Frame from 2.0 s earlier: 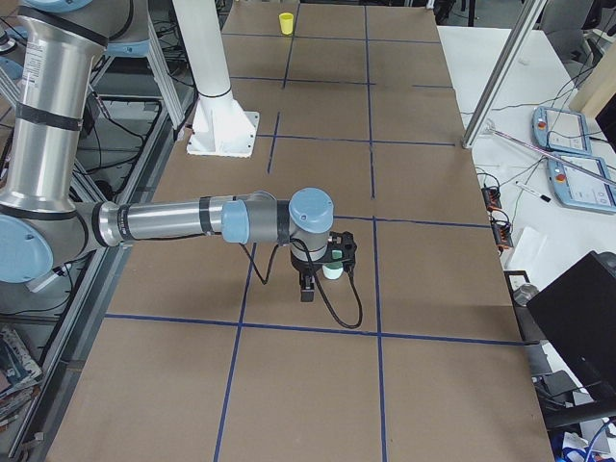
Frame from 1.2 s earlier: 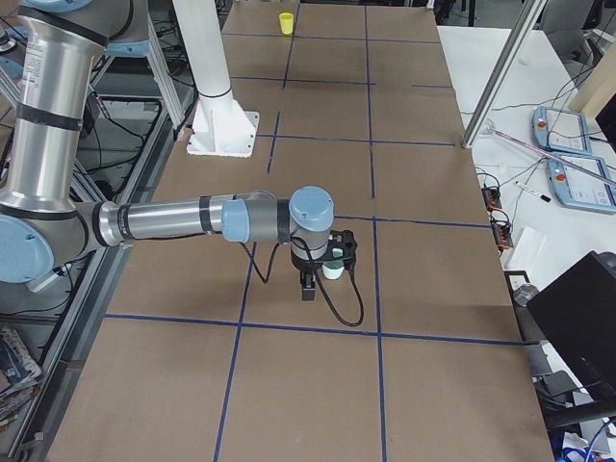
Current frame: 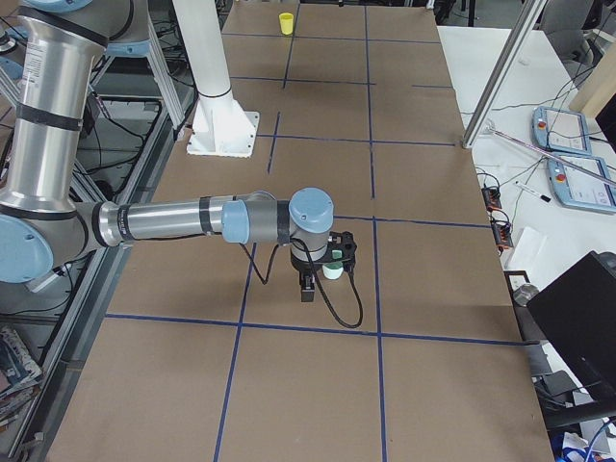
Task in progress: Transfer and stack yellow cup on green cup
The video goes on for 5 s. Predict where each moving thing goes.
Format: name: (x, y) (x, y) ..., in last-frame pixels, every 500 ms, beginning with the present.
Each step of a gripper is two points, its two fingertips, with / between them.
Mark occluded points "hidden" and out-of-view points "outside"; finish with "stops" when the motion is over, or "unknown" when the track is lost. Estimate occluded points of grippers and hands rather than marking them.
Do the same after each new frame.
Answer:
robot's left gripper: outside/(343, 6) (334, 12)/(340, 24) (324, 11)/(336, 20) (313, 8)/(328, 11) (294, 16)/(309, 18) (280, 23)/(296, 24) (280, 22)/(295, 23) (281, 20)/(296, 23) (284, 20)/(295, 22) (287, 14)/(298, 16) outside

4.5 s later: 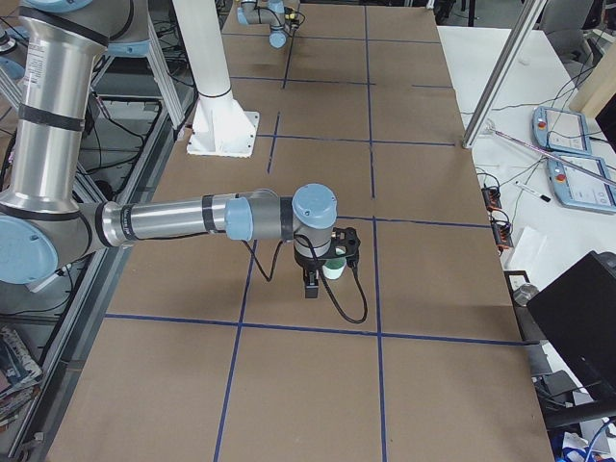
yellow cup: (288, 17) hidden hidden hidden hidden hidden hidden (387, 28) (379, 50) (372, 73) (367, 89)
robot's left gripper: (287, 14)/(298, 16) outside outside outside outside outside outside (389, 42)/(384, 47) (373, 73)/(369, 81) (373, 77)/(371, 88) (373, 85)/(372, 97)
robot's right gripper: (309, 261)/(310, 292) (308, 262)/(309, 294) (307, 263)/(308, 294) (307, 263)/(308, 295) (307, 263)/(308, 295) (308, 262)/(309, 294) (315, 251)/(318, 282) (340, 221)/(345, 251) (360, 175)/(362, 202) (375, 126)/(372, 149) (386, 97)/(382, 116)

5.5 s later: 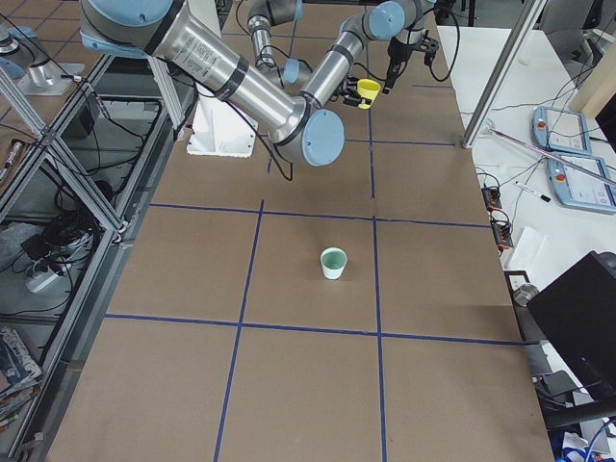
yellow cup: (367, 93) (366, 94) (366, 94) (366, 94) (366, 94) (366, 94) (366, 94) (376, 78) (386, 61) (392, 63) (385, 95)
robot's left gripper: (373, 89)/(372, 100) (373, 90)/(372, 101) (372, 90)/(372, 101) (372, 90)/(371, 101) (372, 90)/(372, 101) (372, 89)/(371, 101) (372, 90)/(371, 101) (370, 88)/(369, 104) (369, 90)/(368, 106) (373, 87)/(371, 103) (395, 69)/(392, 84)
robot's right gripper: (388, 77)/(384, 95) (382, 79)/(378, 94) (373, 87)/(371, 100) (368, 90)/(369, 102) (366, 89)/(367, 101) (365, 92)/(366, 98) (366, 96)/(366, 96) (368, 94)/(368, 94) (385, 65)/(385, 65) (394, 62)/(394, 62) (386, 103)/(386, 103)

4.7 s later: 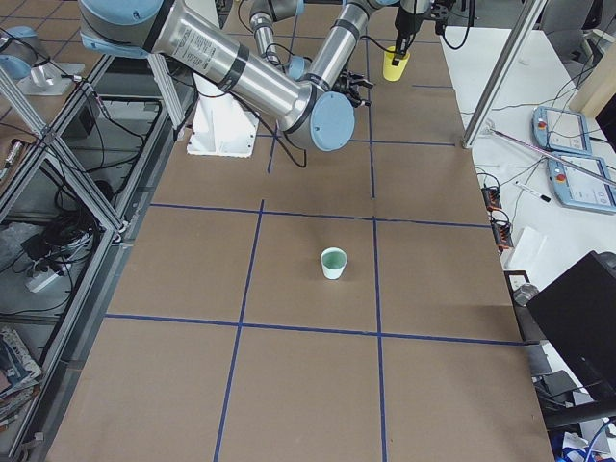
yellow cup: (395, 64) (380, 110) (365, 157) (350, 195) (342, 221) (338, 239) (336, 249) (335, 259) hidden hidden hidden
robot's left gripper: (379, 82)/(376, 98) (402, 62)/(399, 76) (409, 50)/(407, 64) (394, 48)/(391, 63) (377, 41)/(375, 52) (374, 40)/(374, 50) (374, 39)/(374, 49) (374, 39)/(373, 49) (372, 40)/(371, 50) (368, 28)/(363, 37) outside/(353, 8)
robot's right gripper: (393, 74)/(393, 74) (381, 118)/(381, 119) (367, 162)/(367, 163) (355, 200)/(356, 201) (345, 226)/(345, 226) (342, 249)/(342, 250) (338, 256)/(338, 256) (336, 255)/(337, 257) (334, 244)/(341, 267) (331, 258)/(335, 288) (317, 269)/(318, 300)

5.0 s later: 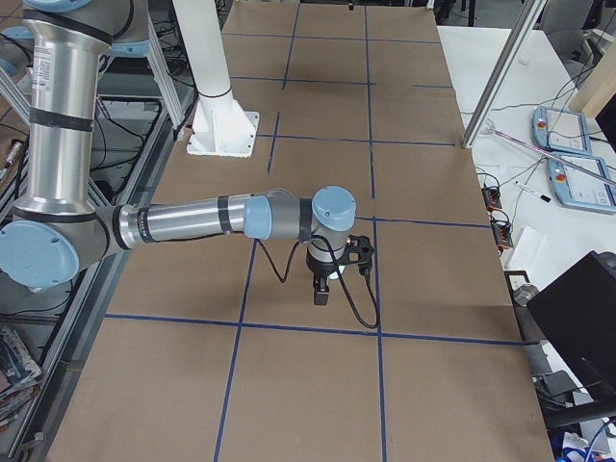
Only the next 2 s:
robot's left gripper: outside/(353, 8) outside stops

